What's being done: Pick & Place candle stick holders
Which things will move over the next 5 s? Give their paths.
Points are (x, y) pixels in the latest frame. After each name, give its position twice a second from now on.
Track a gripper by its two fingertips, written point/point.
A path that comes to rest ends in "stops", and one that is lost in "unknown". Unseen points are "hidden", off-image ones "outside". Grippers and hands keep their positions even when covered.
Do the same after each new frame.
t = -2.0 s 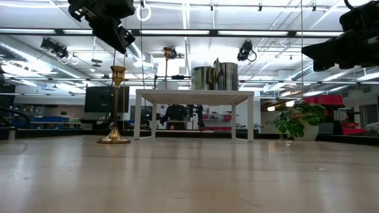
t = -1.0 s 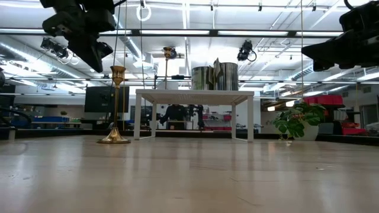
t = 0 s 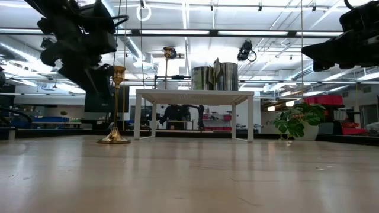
robot's left gripper: (110, 96)/(96, 93) (120, 104)/(108, 101) (128, 103)/(117, 98) (126, 103)/(111, 99) (126, 103)/(112, 100) (126, 104)/(113, 101) (128, 103)/(115, 100) (129, 102)/(117, 99) (130, 102)/(117, 99) (132, 100)/(120, 97) (138, 95)/(128, 92)

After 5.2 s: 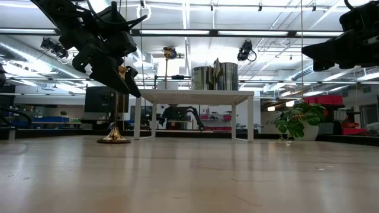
robot's left gripper: (139, 95)/(128, 92) (139, 95)/(128, 92) (138, 95)/(128, 92) (138, 96)/(127, 92) (133, 99)/(121, 95) (132, 92)/(120, 88) (124, 86)/(112, 80) (116, 102)/(103, 97) (119, 105)/(107, 101) (121, 107)/(110, 103) (121, 110)/(112, 106)

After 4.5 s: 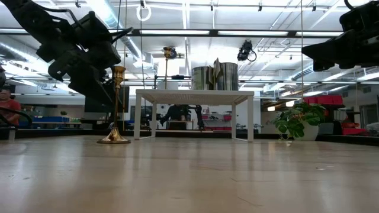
brass candlestick holder: (116, 106) (116, 106) (116, 106) (116, 106) (117, 106) (117, 106) (117, 106) (128, 90) (142, 66) (150, 39) (156, 52)
robot's left gripper: (121, 107)/(110, 103) (121, 110)/(112, 106) (120, 110)/(115, 108) (120, 110)/(118, 109) (120, 110)/(118, 109) (120, 110)/(118, 109) (120, 110)/(119, 109) (129, 97)/(128, 96) (143, 68)/(143, 66) (153, 41)/(153, 40) (158, 54)/(158, 53)

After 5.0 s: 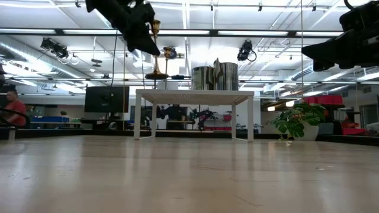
brass candlestick holder: (156, 52) (158, 58) (160, 65) (161, 69) (163, 71) stops
robot's left gripper: (158, 54)/(158, 53) (161, 69)/(162, 69) (162, 73)/(163, 72) (163, 72)/(163, 71) (164, 76)/(165, 76) (165, 76)/(166, 75) (164, 77)/(166, 75) (162, 73)/(166, 70) (153, 76)/(157, 72) (158, 73)/(159, 69) (154, 69)/(152, 63)

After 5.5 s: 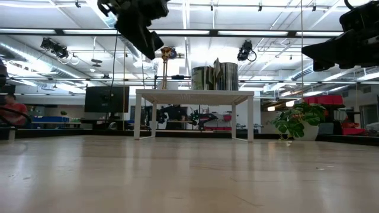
robot's left gripper: (152, 59)/(146, 52) (121, 50)/(107, 42) (69, 7)/outside outside outside outside outside outside outside outside outside

